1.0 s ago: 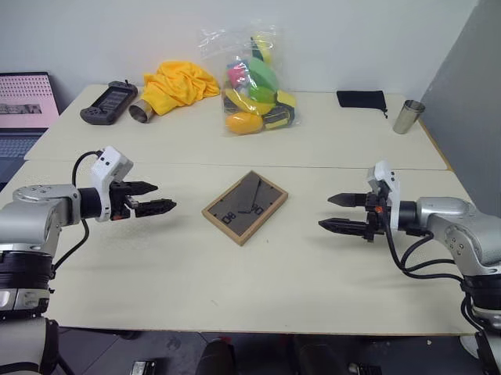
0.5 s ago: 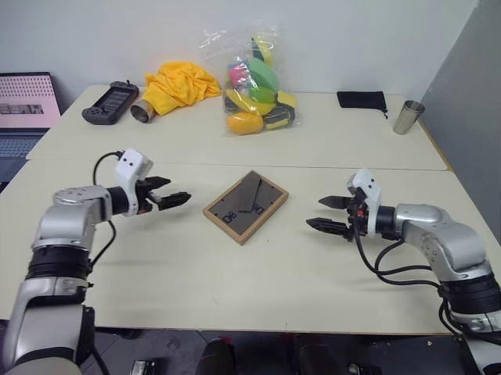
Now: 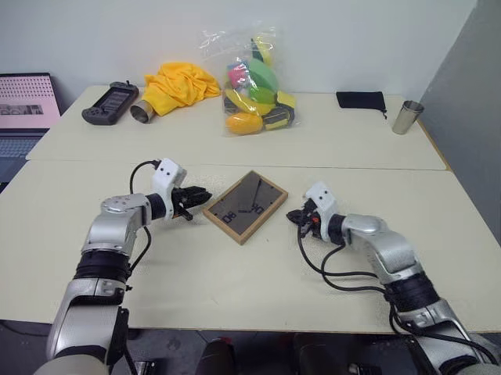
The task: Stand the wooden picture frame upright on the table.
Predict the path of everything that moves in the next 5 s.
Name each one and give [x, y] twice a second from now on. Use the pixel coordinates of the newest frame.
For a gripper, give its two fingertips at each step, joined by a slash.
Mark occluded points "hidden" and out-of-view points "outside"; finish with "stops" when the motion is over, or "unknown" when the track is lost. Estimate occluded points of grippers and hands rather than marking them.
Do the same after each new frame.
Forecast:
wooden picture frame: [246, 207] [249, 215] [250, 225] [243, 242] [242, 244] [237, 244] [227, 241] [228, 234] [230, 206] [234, 202] [233, 210]
left gripper: [207, 191]/[212, 195] [216, 216]/[220, 219] [221, 236]/[223, 238] [208, 249]/[211, 252] [198, 244]/[202, 247] [207, 251]/[211, 250] [218, 260]/[220, 257] [220, 259]/[223, 256] [222, 233]/[225, 230] [225, 230]/[229, 227] [224, 236]/[227, 233]
right gripper: [287, 213]/[286, 216] [280, 211]/[279, 213] [276, 217]/[275, 219] [277, 240]/[275, 242] [284, 239]/[283, 242] [269, 244]/[268, 246] [257, 244]/[256, 246] [266, 234]/[263, 238] [262, 195]/[254, 207] [237, 184]/[218, 207] [275, 200]/[265, 230]

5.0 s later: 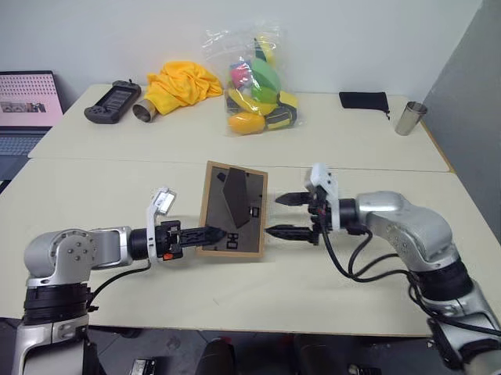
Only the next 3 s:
wooden picture frame: [233, 210] [231, 214] [237, 217] [239, 217] [243, 188] stops
left gripper: [224, 236]/[227, 233] [222, 237]/[225, 234] [226, 241]/[230, 237] [221, 237]/[227, 227] [175, 195]/[196, 201] [174, 193]/[198, 205] [174, 194]/[198, 208]
right gripper: [275, 200]/[265, 230] [280, 182]/[278, 217] [250, 192]/[254, 220] [253, 202]/[255, 218] [259, 188]/[256, 204] [269, 193]/[260, 209] [281, 201]/[267, 220]

